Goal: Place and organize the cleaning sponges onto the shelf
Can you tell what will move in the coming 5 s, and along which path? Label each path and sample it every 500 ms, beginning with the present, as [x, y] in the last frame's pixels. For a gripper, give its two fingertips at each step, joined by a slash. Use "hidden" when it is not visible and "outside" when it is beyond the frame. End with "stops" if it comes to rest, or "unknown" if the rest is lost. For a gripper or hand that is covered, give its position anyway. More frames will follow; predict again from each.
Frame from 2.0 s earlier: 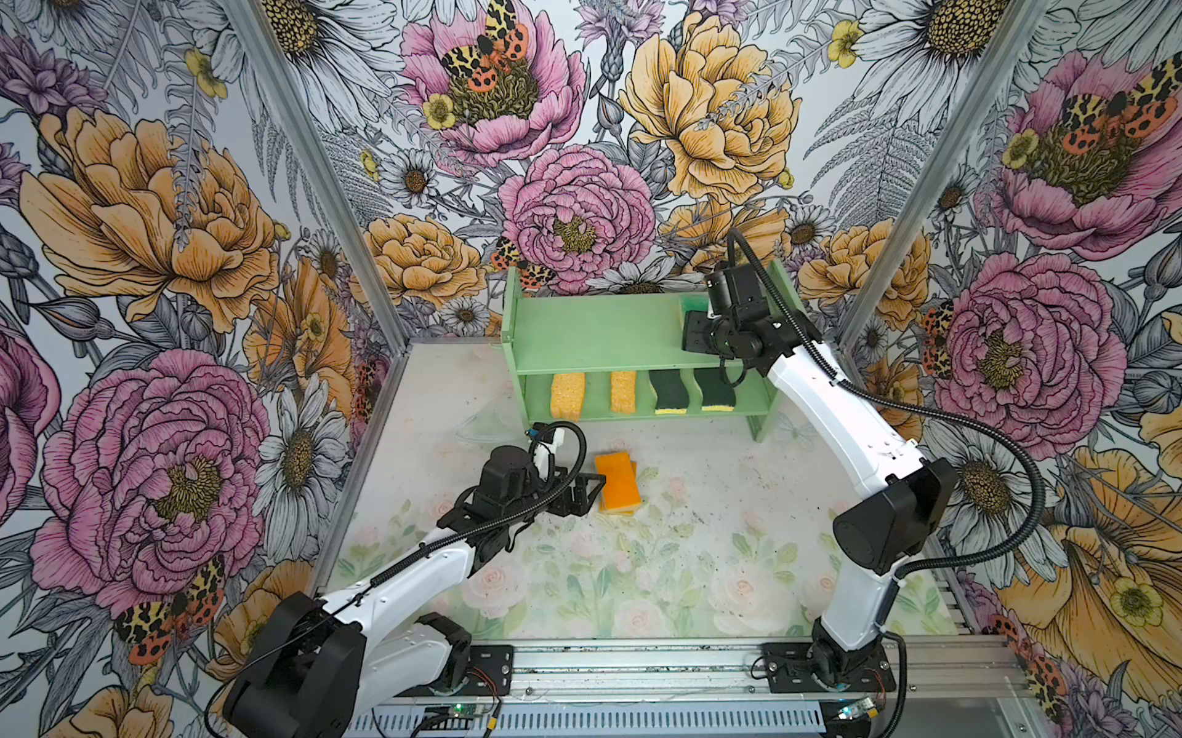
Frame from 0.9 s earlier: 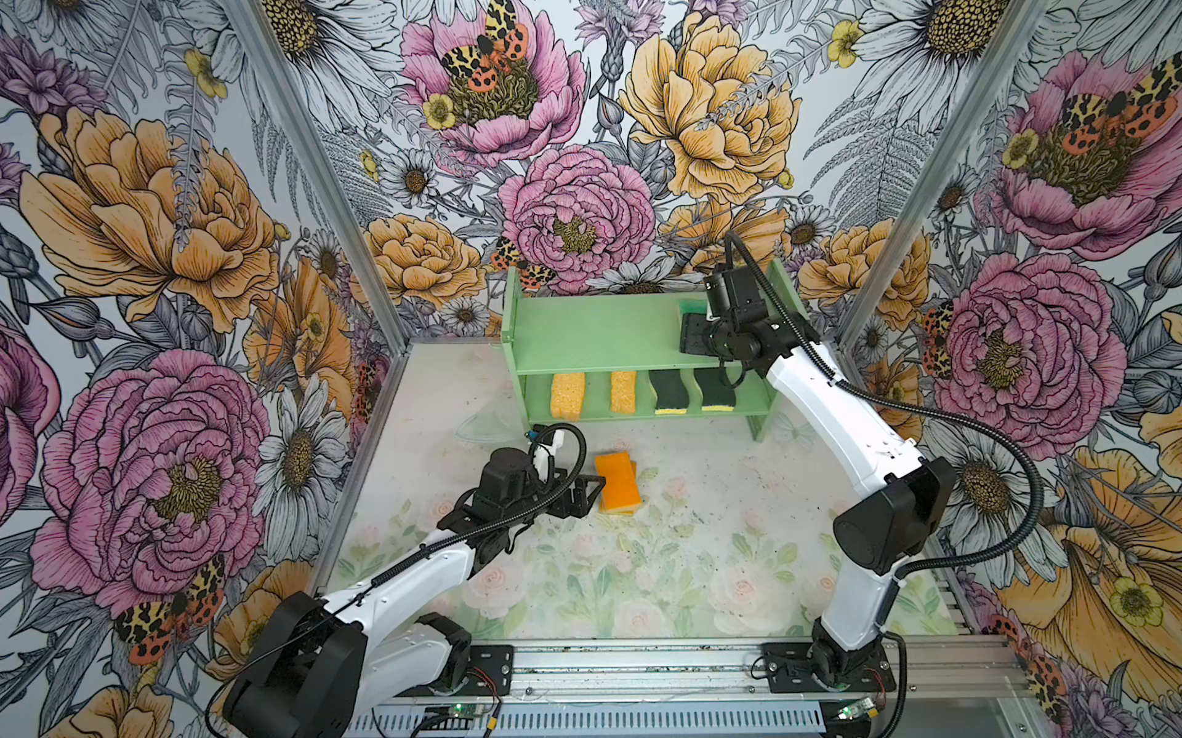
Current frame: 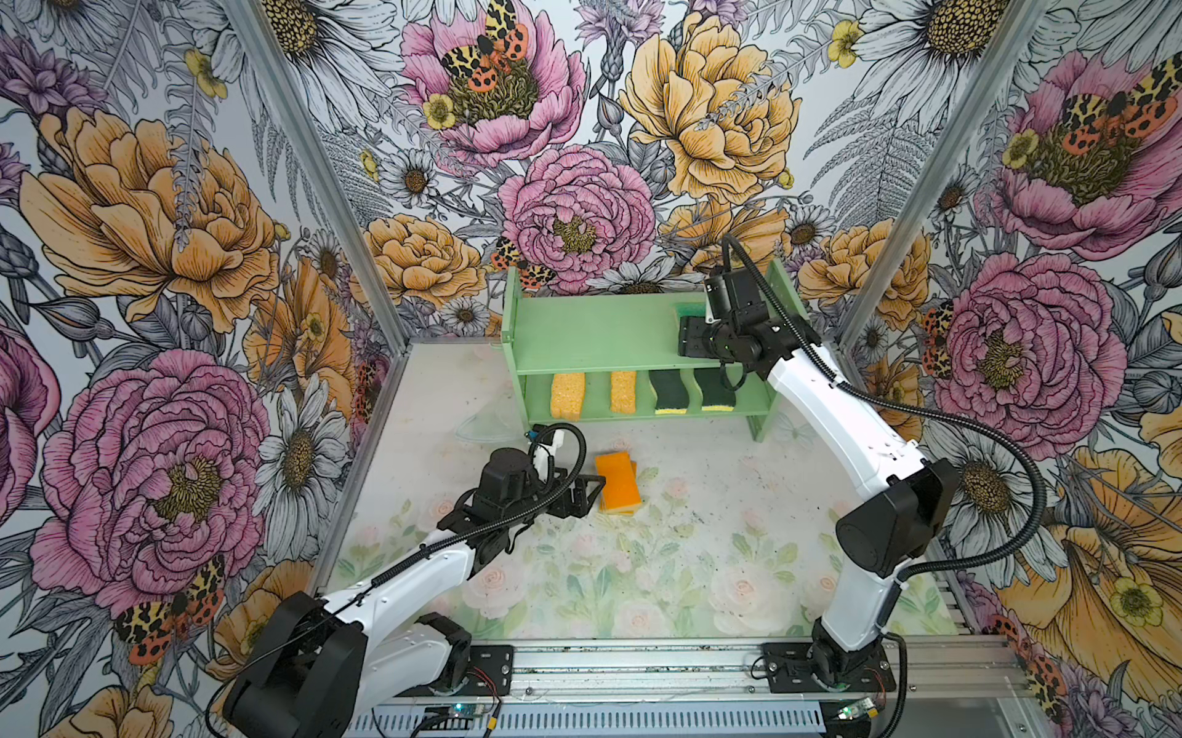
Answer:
robot's left gripper: [568, 473]/[604, 481] [568, 473]/[604, 481] [568, 473]/[604, 481] [567, 474]/[603, 482] [565, 473]/[602, 480] [557, 474]/[594, 477] [550, 477]/[587, 480] [545, 480]/[582, 482] stops
robot's right gripper: [683, 334]/[719, 336] [683, 332]/[720, 334] [689, 325]/[728, 327] [702, 337]/[744, 338] [686, 411]/[726, 407] [651, 456]/[689, 453] [615, 497]/[655, 490] [605, 492]/[650, 485] [597, 491]/[642, 484] stops

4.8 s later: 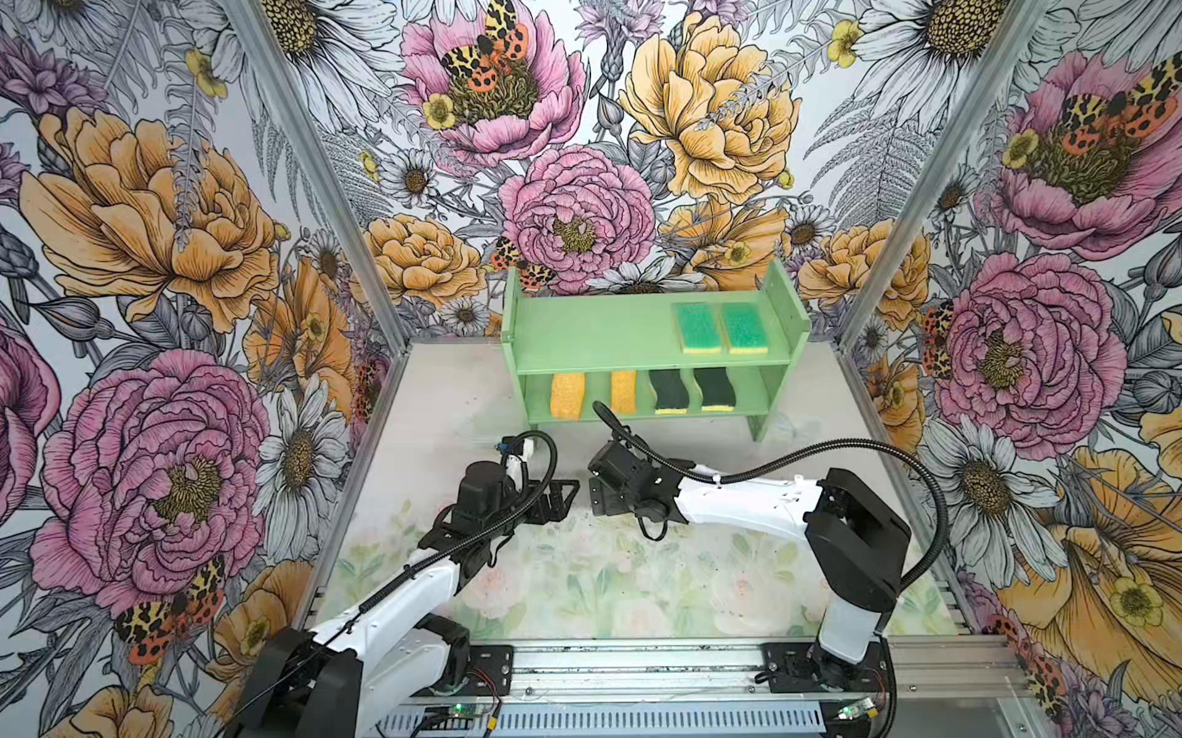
orange sponge: hidden hidden hidden hidden hidden [616, 454] [625, 409] [636, 341] [643, 311] [655, 307] [655, 311]
robot's right gripper: [596, 492]/[639, 485] [599, 491]/[640, 485] [603, 493]/[638, 487] [606, 491]/[635, 487] [607, 484]/[633, 480] [609, 472]/[633, 467] [619, 441]/[642, 438] [633, 355]/[656, 353] [638, 331]/[661, 330] stops

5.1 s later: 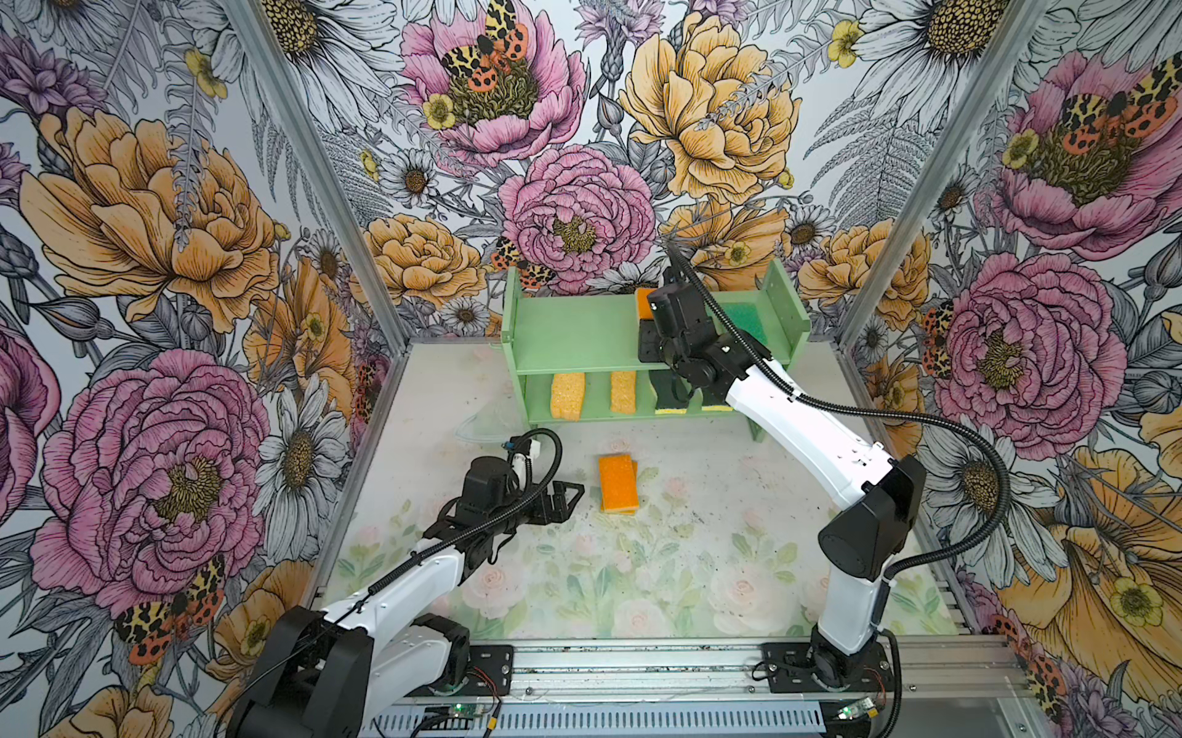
robot's left gripper: [548, 489]/[582, 489] [548, 489]/[582, 489] [548, 489]/[582, 489] [548, 489]/[582, 489] [548, 489]/[582, 489] [548, 489]/[582, 489] [547, 489]/[582, 489] [549, 487]/[585, 488] [550, 495]/[591, 493] [559, 491]/[603, 486] [585, 490]/[631, 485]
robot's right gripper: [644, 330]/[670, 330] [641, 331]/[669, 332] [638, 330]/[672, 332] [638, 330]/[673, 332] [637, 330]/[673, 332] [635, 331]/[675, 333] [634, 328]/[676, 331] [659, 308]/[706, 311] [691, 401]/[737, 397] [710, 499]/[753, 496] [717, 504]/[764, 506]

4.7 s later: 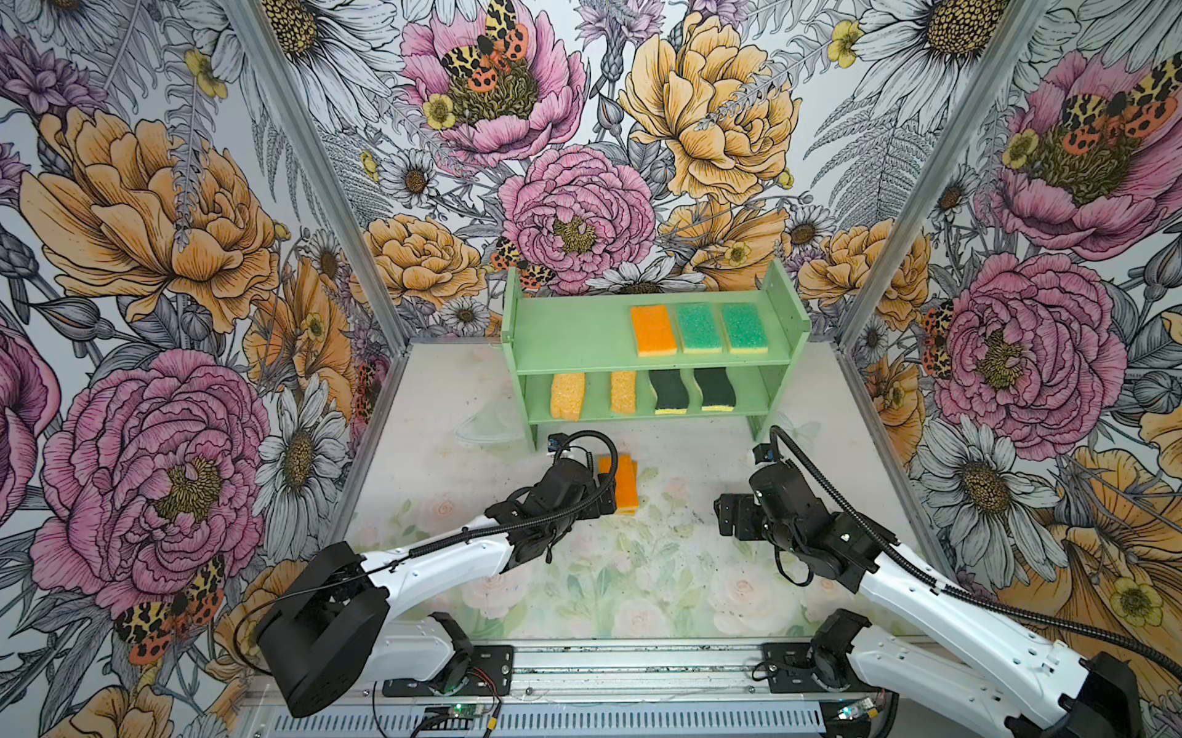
orange sponge: [619, 482] [619, 482] [619, 482] [619, 482] [619, 482] [618, 480] [616, 477] [615, 470] [614, 449] [606, 409] [596, 351]
robot's left gripper: [570, 487]/[614, 482] [585, 492]/[632, 488] [599, 495]/[647, 497] [593, 500]/[641, 504] [600, 495]/[647, 501] [601, 497]/[641, 502] [602, 496]/[637, 500] [601, 490]/[635, 495] [601, 471]/[633, 476] [595, 431]/[629, 438] [567, 366]/[602, 368]

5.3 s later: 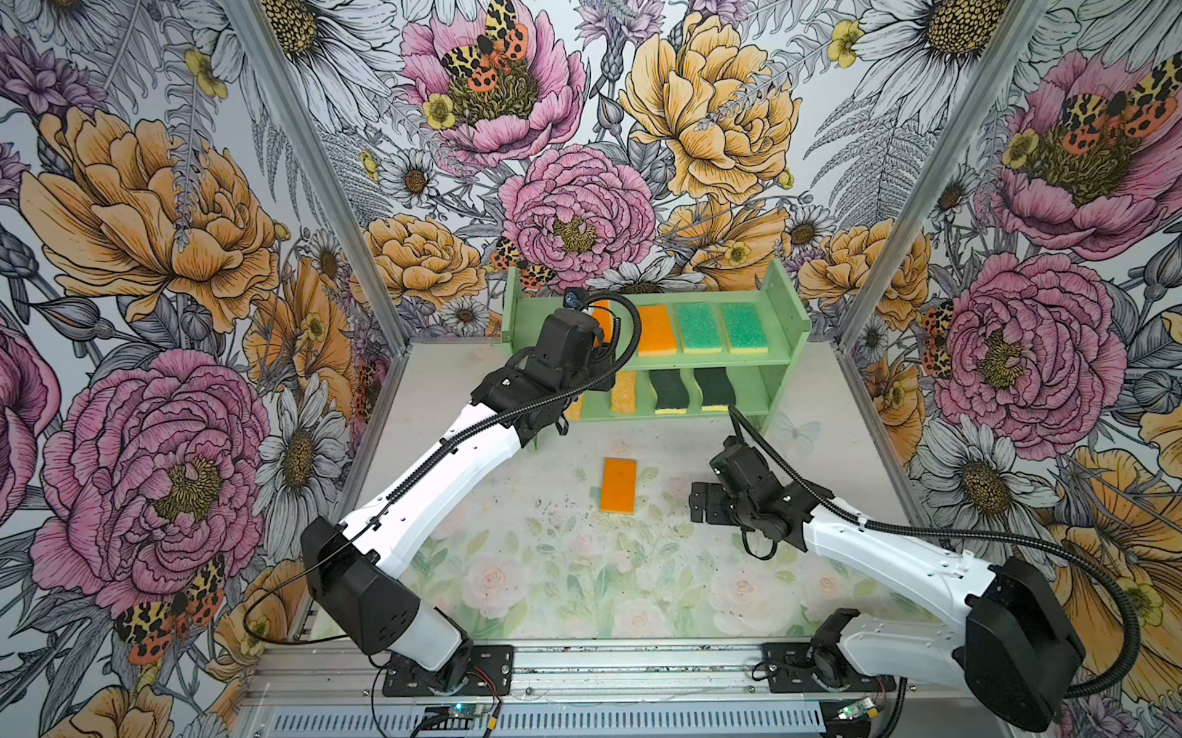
robot's left gripper: [578, 349]/[612, 351] [588, 340]/[620, 342] [596, 341]/[629, 344] [587, 342]/[625, 346] [586, 337]/[628, 340] [578, 334]/[630, 337] [568, 395]/[619, 403] [572, 476]/[620, 482] [585, 495]/[631, 502] [593, 495]/[638, 499] [598, 495]/[644, 498]

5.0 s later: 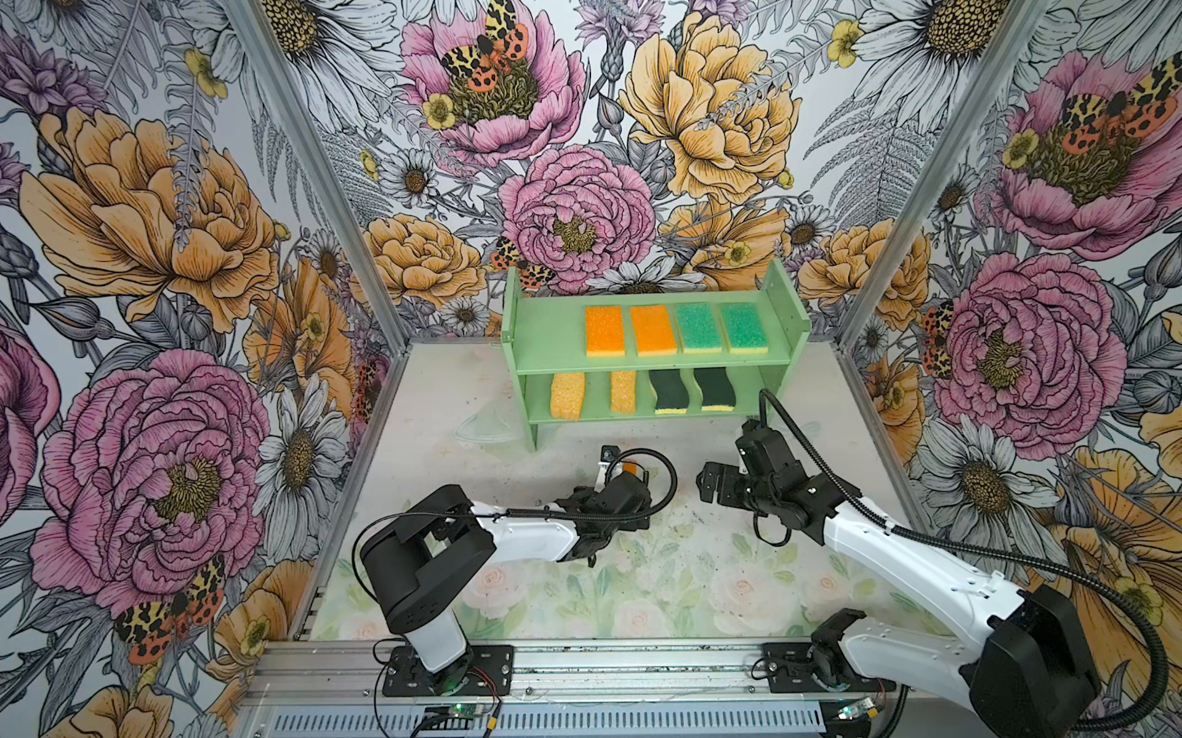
orange sponge: [617, 485] [617, 485] [617, 485] [617, 485] [616, 484] [611, 478] [603, 450] [591, 417] [578, 377] [571, 345] [562, 327]
robot's left gripper: [598, 495]/[644, 498] [594, 500]/[639, 505] [594, 501]/[635, 506] [599, 498]/[638, 502] [602, 500]/[632, 503] [596, 497]/[623, 498] [589, 469]/[619, 471] [572, 440]/[604, 442] [559, 410]/[593, 413] [549, 362]/[584, 363] [543, 347]/[577, 346]

